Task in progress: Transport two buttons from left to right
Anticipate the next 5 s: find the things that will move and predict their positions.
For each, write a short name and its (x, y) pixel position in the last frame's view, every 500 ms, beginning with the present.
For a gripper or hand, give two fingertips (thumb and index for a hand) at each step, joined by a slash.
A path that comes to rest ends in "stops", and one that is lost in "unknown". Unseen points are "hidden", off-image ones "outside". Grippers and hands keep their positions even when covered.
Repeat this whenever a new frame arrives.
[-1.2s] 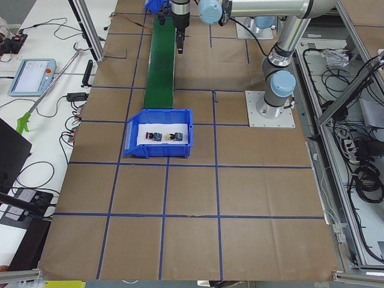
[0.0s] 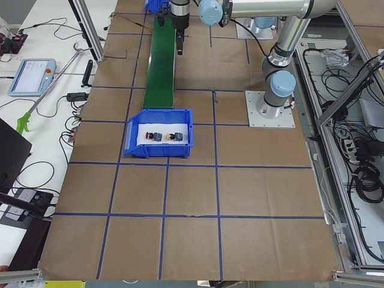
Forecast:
yellow push button: (175, 137) (175, 137) (175, 137) (175, 137) (175, 137) (175, 137) (175, 137) (175, 137) (173, 137) (170, 136) (167, 131)
robot's left gripper: (180, 54)/(181, 42) (177, 73)/(178, 60) (185, 108)/(186, 92) (186, 123)/(187, 107) (183, 131)/(184, 115) (179, 137)/(180, 121) (176, 141)/(178, 126) (178, 143)/(180, 128) (177, 143)/(178, 131) (175, 141)/(176, 135) (170, 138)/(171, 132)

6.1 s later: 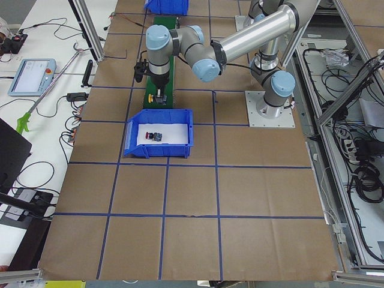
yellow push button: (157, 98) (158, 88) (159, 83) (158, 89) (158, 91) (158, 89) (158, 86) hidden hidden hidden hidden
person's hand: (6, 40)/(10, 39) (6, 40)/(10, 39) (6, 40)/(10, 39) (6, 40)/(10, 39) (6, 40)/(10, 39) (6, 40)/(10, 39) (9, 36)/(14, 36) (25, 20)/(31, 18) (42, 3)/(48, 1) (43, 8)/(48, 4) (44, 13)/(48, 7)
robot's left gripper: (161, 102)/(162, 96) (162, 84)/(162, 78) (162, 88)/(162, 83) (161, 94)/(161, 89) (161, 96)/(161, 89) (156, 93)/(157, 80) (161, 81)/(162, 68) (162, 81)/(163, 67) (161, 104)/(164, 89) (160, 125)/(163, 109) (156, 133)/(159, 118)

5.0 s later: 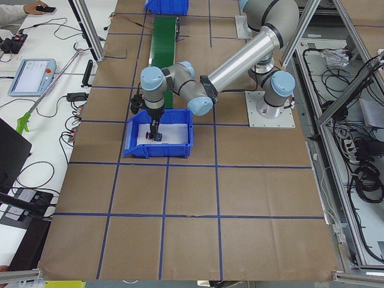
yellow push button: hidden hidden (160, 68) (160, 66) (160, 63) (160, 61) hidden (161, 55) hidden hidden hidden
red push button: (154, 136) (154, 136) (154, 136) (153, 136) (152, 135) (150, 123) (150, 108) (150, 87) (152, 81) (154, 80) (156, 80)
person's hand: (44, 13)/(48, 7) (43, 13)/(47, 5) (42, 12)/(47, 5) (40, 15)/(43, 9) (38, 18)/(41, 13) (36, 16)/(40, 10) (37, 17)/(40, 12) (35, 16)/(38, 10) (34, 14)/(37, 9) stops
robot's left gripper: (156, 133)/(159, 118) (155, 138)/(158, 123) (154, 143)/(157, 128) (153, 144)/(156, 130) (151, 140)/(153, 133) (150, 128)/(152, 121) (151, 115)/(153, 108) (149, 92)/(151, 86) (151, 80)/(152, 74) (156, 79)/(156, 74) (158, 87)/(158, 82)

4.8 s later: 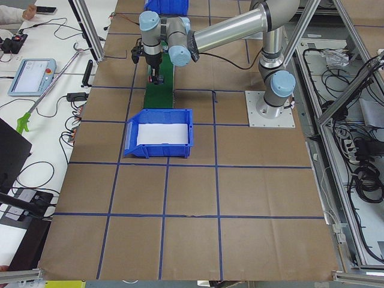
red push button: (156, 79) (157, 83) (157, 88) (158, 91) (158, 89) (158, 86) (158, 83) (158, 80) (159, 77) (159, 75) (159, 72)
robot's left gripper: (157, 84)/(157, 79) (159, 92)/(160, 87) (159, 95)/(159, 90) (158, 95)/(158, 89) (153, 91)/(154, 79) (157, 77)/(158, 64) (173, 58)/(174, 46) (178, 54)/(180, 42) stops
robot's right gripper: outside outside outside outside outside outside (160, 2)/outside (160, 17)/(161, 10) (162, 25)/(162, 18) (163, 30)/(164, 22) (164, 31)/(164, 25)

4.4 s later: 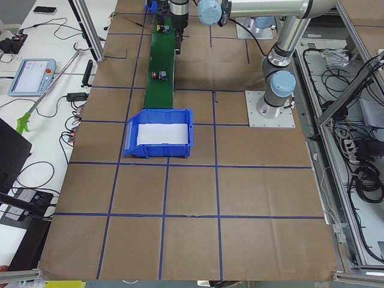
red push button: (159, 75) (159, 72) (159, 69) (160, 67) (160, 64) (160, 62) (160, 59) (160, 57) (161, 55) (161, 52) (161, 50)
robot's right gripper: (163, 29)/(164, 22) (163, 31)/(164, 25) (161, 23)/(162, 19) outside outside outside outside (177, 2)/outside outside outside outside

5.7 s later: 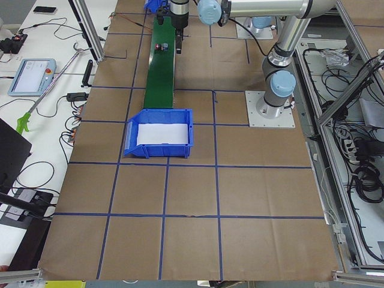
red push button: (161, 47) (161, 45) (161, 42) (162, 40) (162, 38) (162, 37) (162, 34) (162, 32) (163, 30) (163, 28) (163, 26)
robot's right gripper: outside outside (167, 8)/(169, 0) (165, 17)/(168, 10) (164, 21)/(166, 14) (164, 22)/(166, 15) (164, 23)/(166, 16) (164, 26)/(166, 19) (162, 30)/(164, 22) (162, 33)/(164, 25) (165, 30)/(166, 26)

